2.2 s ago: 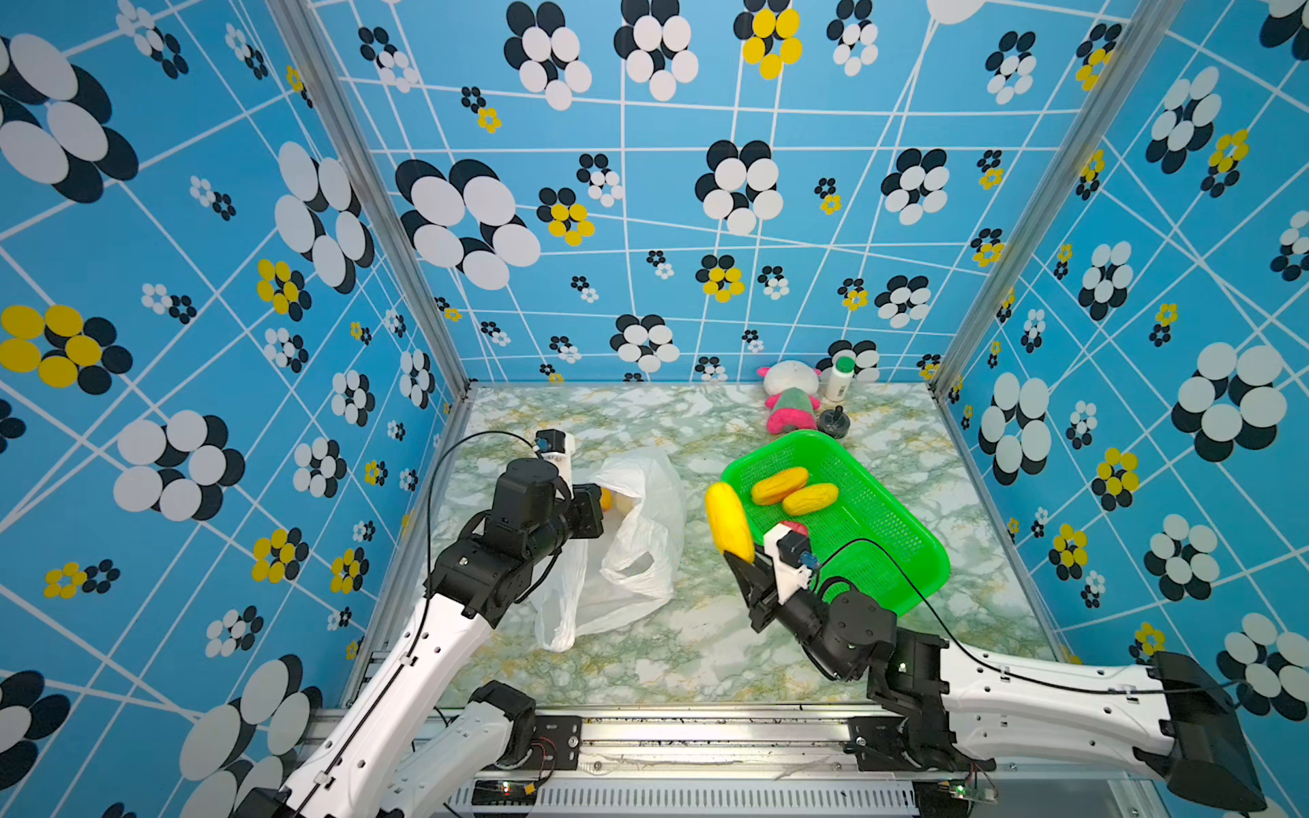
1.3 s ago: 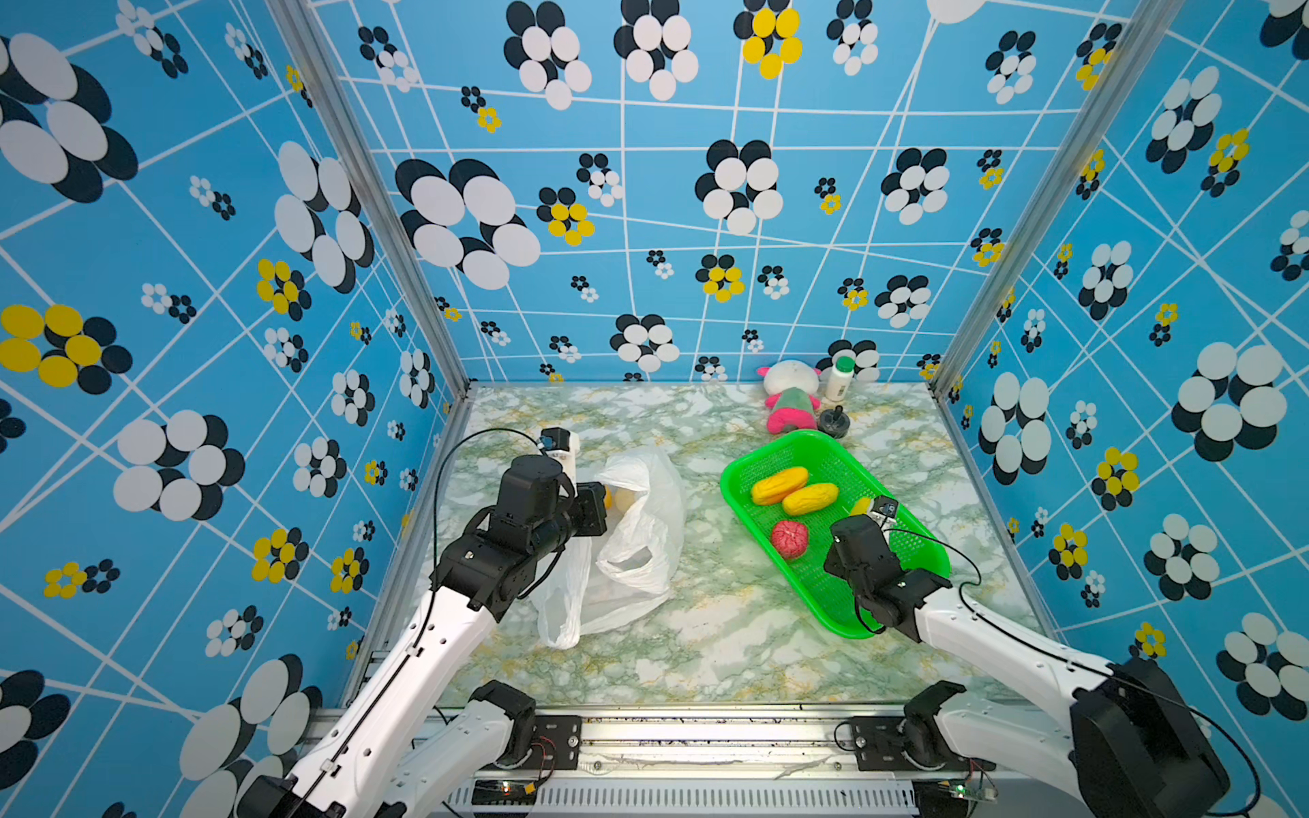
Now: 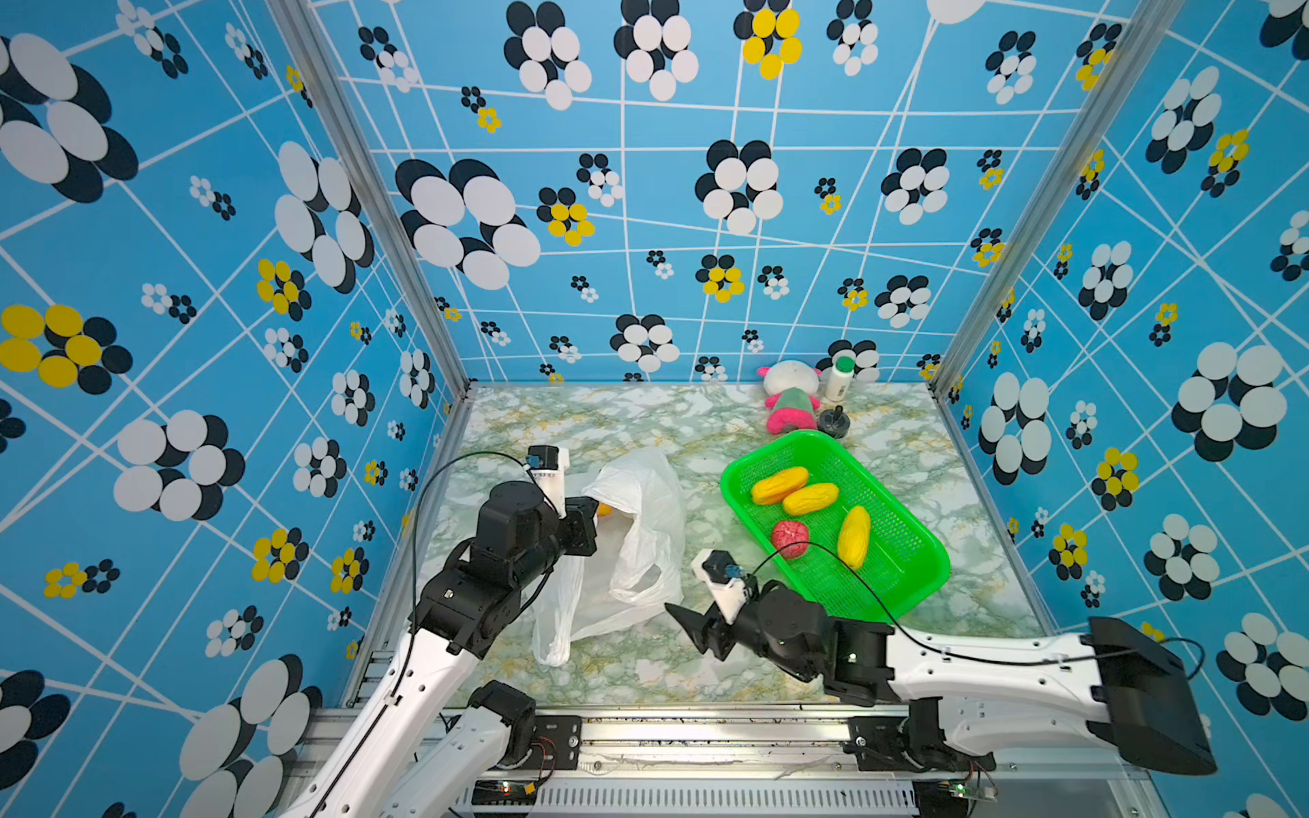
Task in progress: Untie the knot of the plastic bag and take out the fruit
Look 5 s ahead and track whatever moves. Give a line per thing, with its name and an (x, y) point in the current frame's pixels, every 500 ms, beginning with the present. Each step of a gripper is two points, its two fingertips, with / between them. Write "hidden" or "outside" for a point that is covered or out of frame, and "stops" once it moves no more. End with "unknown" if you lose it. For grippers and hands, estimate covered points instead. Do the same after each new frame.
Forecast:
robot's right gripper: (667, 605)/(693, 572) (585, 613)/(606, 587) (590, 579)/(605, 567) (573, 587)/(592, 572) (563, 589)/(594, 565) (543, 561)/(578, 540) (528, 534)/(571, 511) (517, 528)/(558, 506) (505, 522)/(540, 501) (519, 524)/(547, 507) (559, 565)/(587, 543)

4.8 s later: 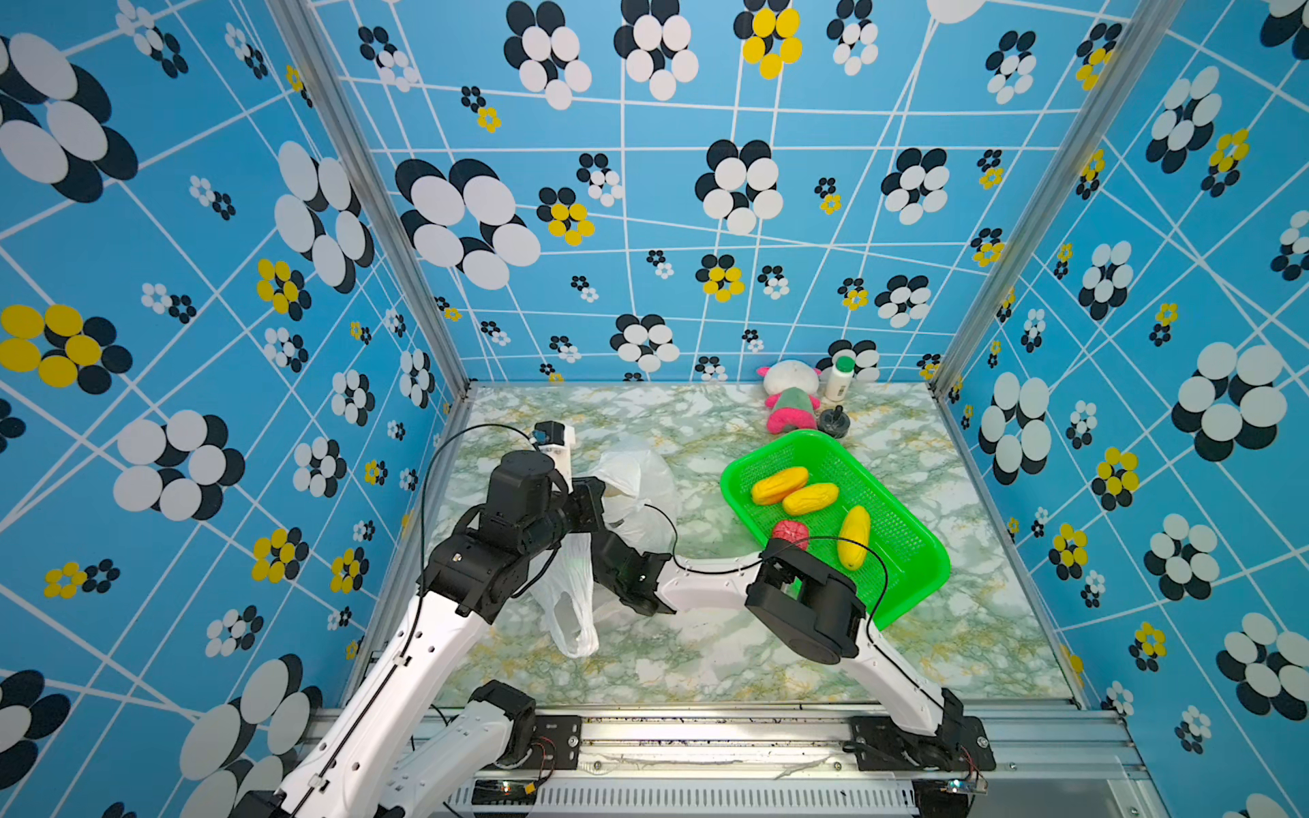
robot's right gripper: (546, 547)/(573, 527) (590, 582)/(617, 555) (706, 554)/(738, 531) (832, 506)/(871, 508) (830, 526)/(865, 535) (810, 519)/(845, 529) (806, 508)/(854, 522) (766, 536)/(794, 521) (637, 621)/(650, 596) (600, 636)/(610, 620) (615, 594)/(625, 584)

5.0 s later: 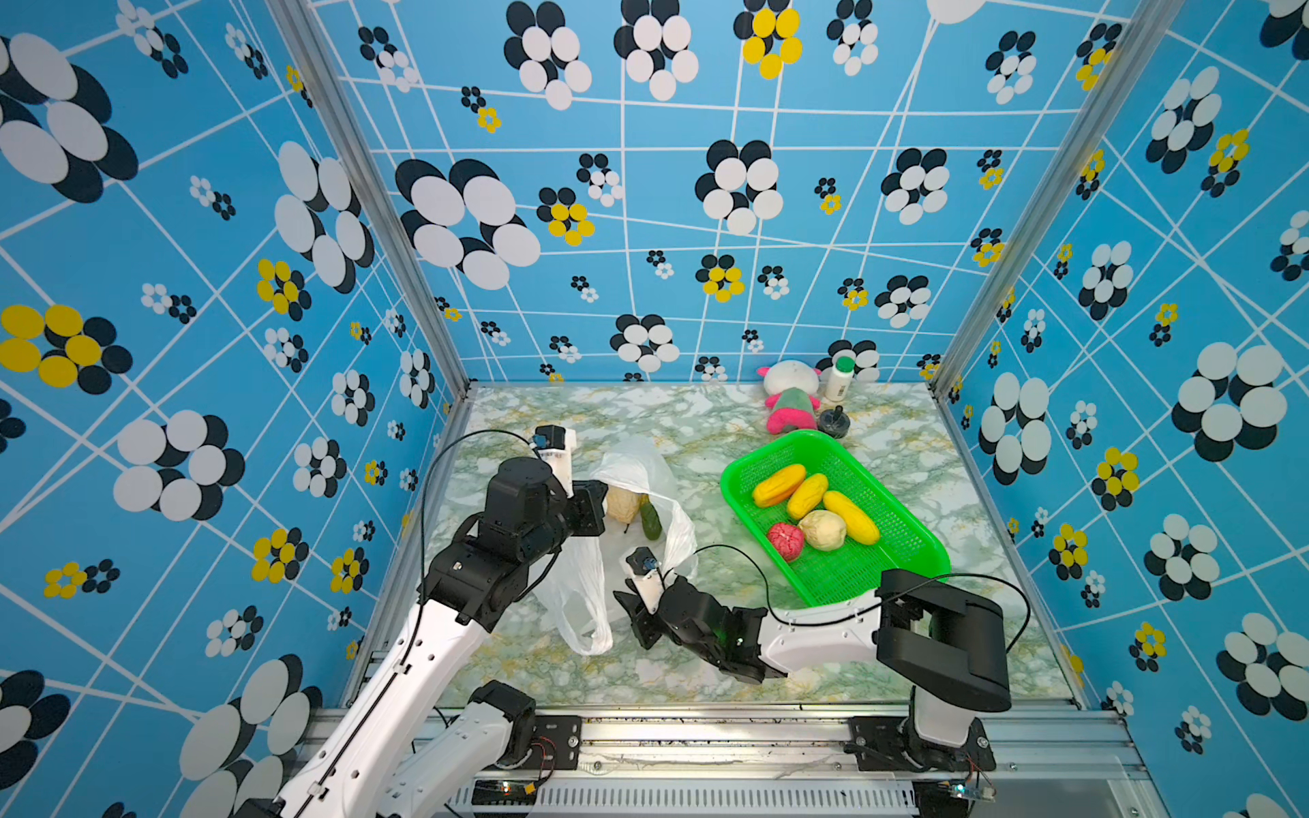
yellow-orange peach: hidden hidden hidden hidden hidden hidden hidden (686, 551) (769, 542) (851, 517) hidden
robot's right gripper: (615, 594)/(625, 584) (625, 580)/(639, 569) (593, 570)/(619, 552) (575, 553)/(611, 531) (558, 536)/(591, 517) (573, 536)/(596, 522) (614, 547)/(639, 531) (650, 575)/(670, 553) (752, 542)/(775, 521) (836, 520)/(869, 526) (831, 539)/(858, 551)

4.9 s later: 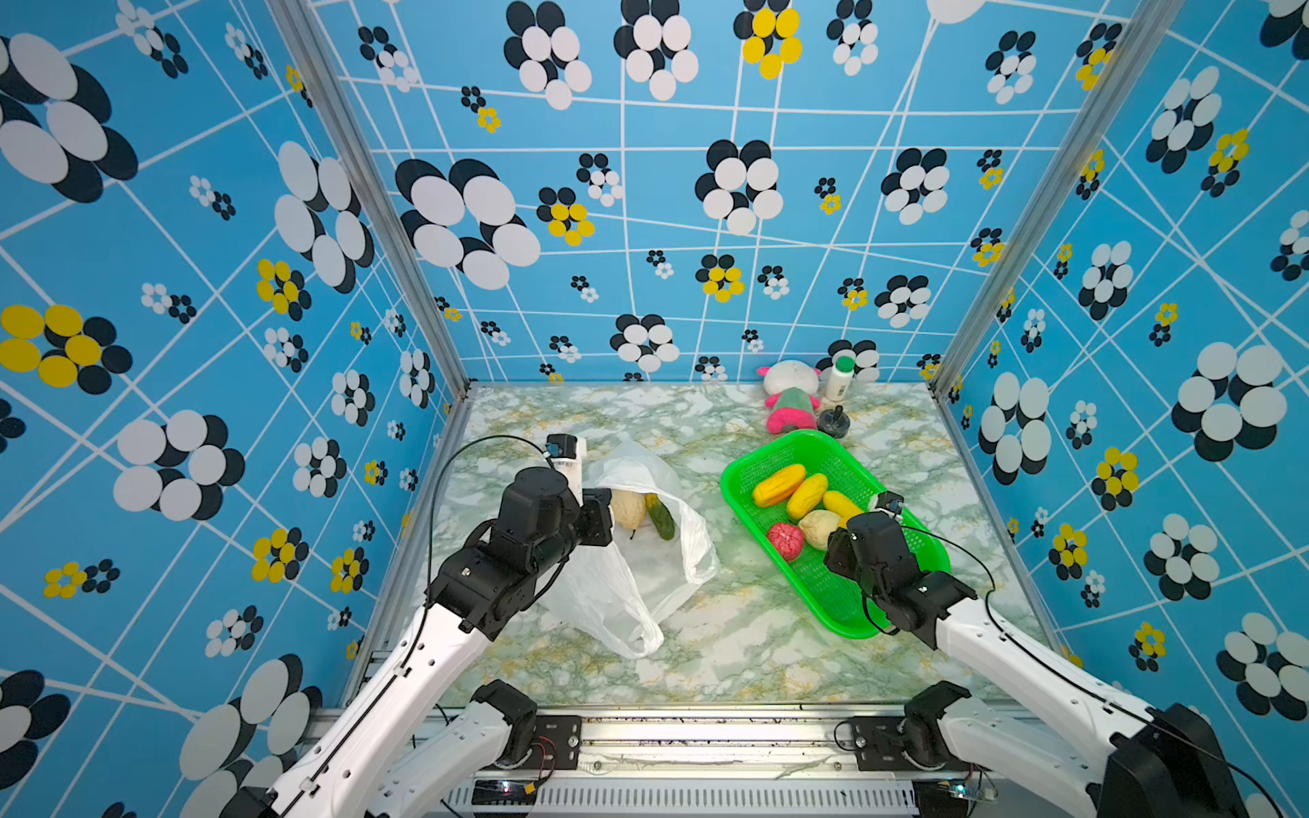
robot's left gripper: (609, 493)/(610, 493) (608, 494)/(608, 494) (608, 494)/(608, 494) (608, 494)/(608, 494) (608, 495)/(608, 495) (605, 496)/(606, 496) (607, 496)/(607, 496) (608, 492)/(609, 492) (610, 493)/(610, 493) (613, 488)/(614, 488) (623, 470)/(623, 470)
robot's right gripper: (832, 537)/(860, 548) (829, 536)/(860, 552) (840, 529)/(871, 544) (720, 593)/(742, 568) (648, 617)/(663, 594) (643, 591)/(653, 581) (630, 558)/(646, 547) (611, 543)/(649, 523) (613, 536)/(648, 519) (605, 532)/(641, 513) (603, 525)/(639, 505)

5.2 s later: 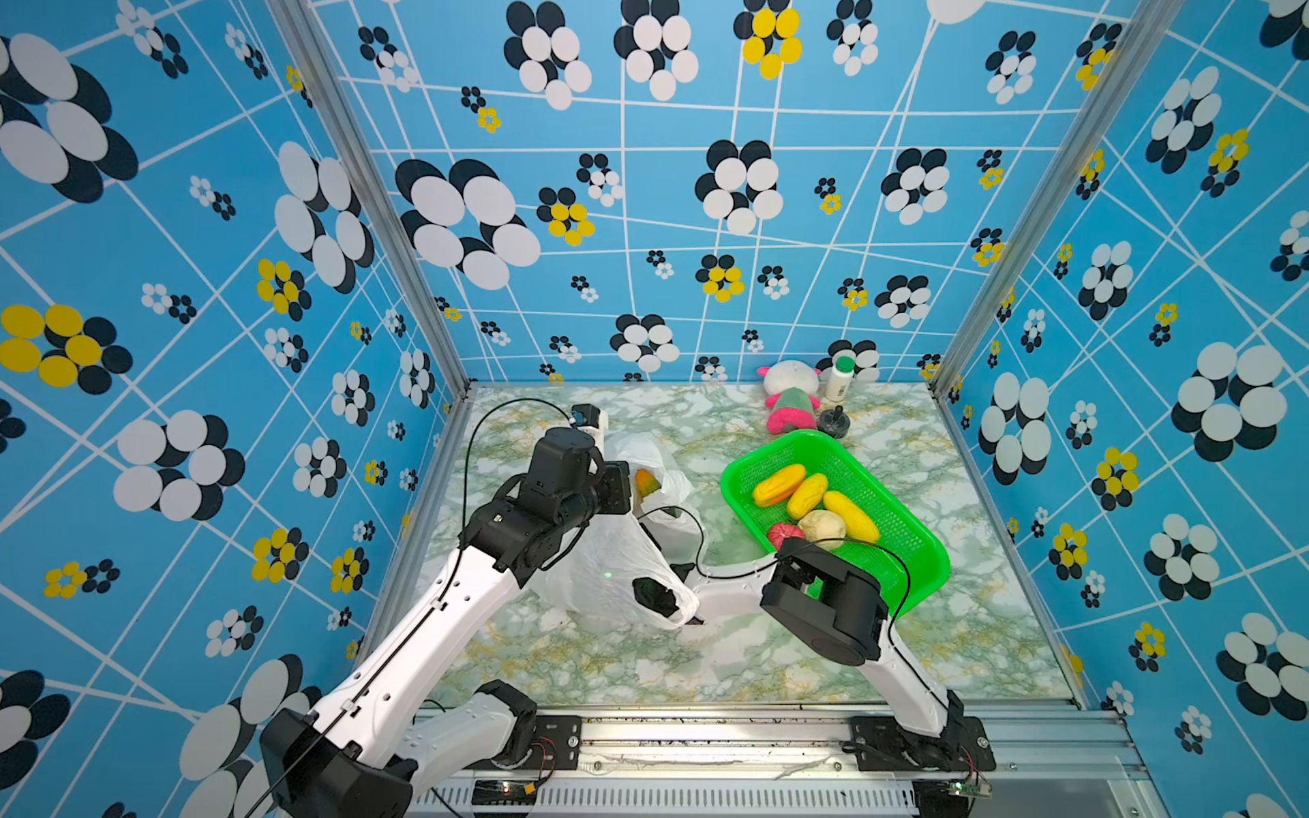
green and orange papaya: (646, 493) (642, 536) (641, 532) (653, 530) (662, 528) (661, 528) (659, 532) hidden (717, 543) (809, 500) (863, 511)
robot's right gripper: (592, 555)/(625, 528) (585, 586)/(619, 555) (591, 540)/(631, 519) (627, 542)/(663, 527) (637, 549)/(674, 535) (646, 555)/(677, 546) (654, 561)/(670, 555) (645, 588)/(658, 575) (711, 579)/(724, 566) (810, 509)/(826, 508) (840, 530)/(855, 536)

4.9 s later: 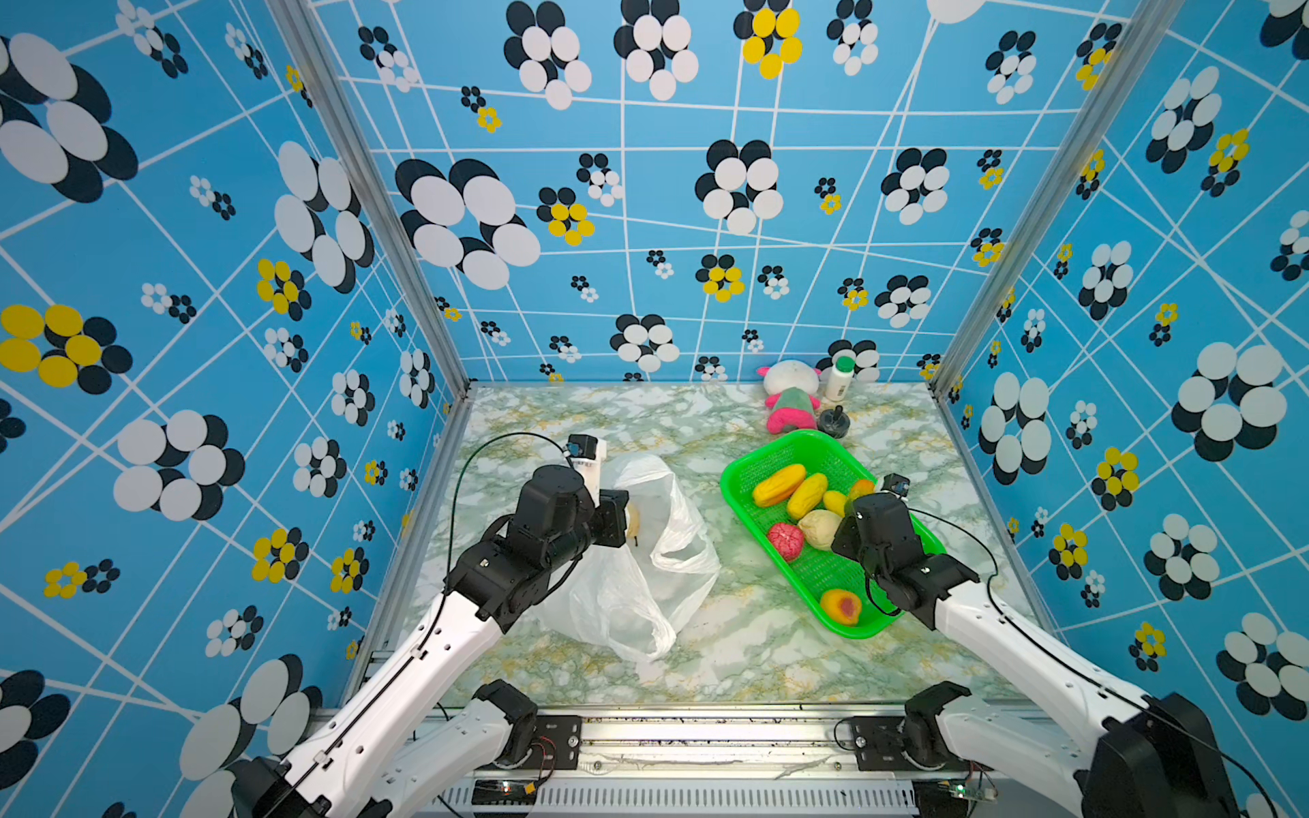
green and orange papaya: (863, 511) hidden (880, 526) hidden hidden (865, 564) stops
robot's right gripper: (843, 523)/(858, 529) (838, 521)/(852, 528) (862, 541)/(879, 551) (844, 558)/(868, 574) (844, 526)/(872, 541) (690, 610)/(710, 582) (651, 604)/(667, 587) (612, 577)/(635, 561) (614, 563)/(652, 546) (594, 539)/(636, 521) (601, 523)/(625, 512)

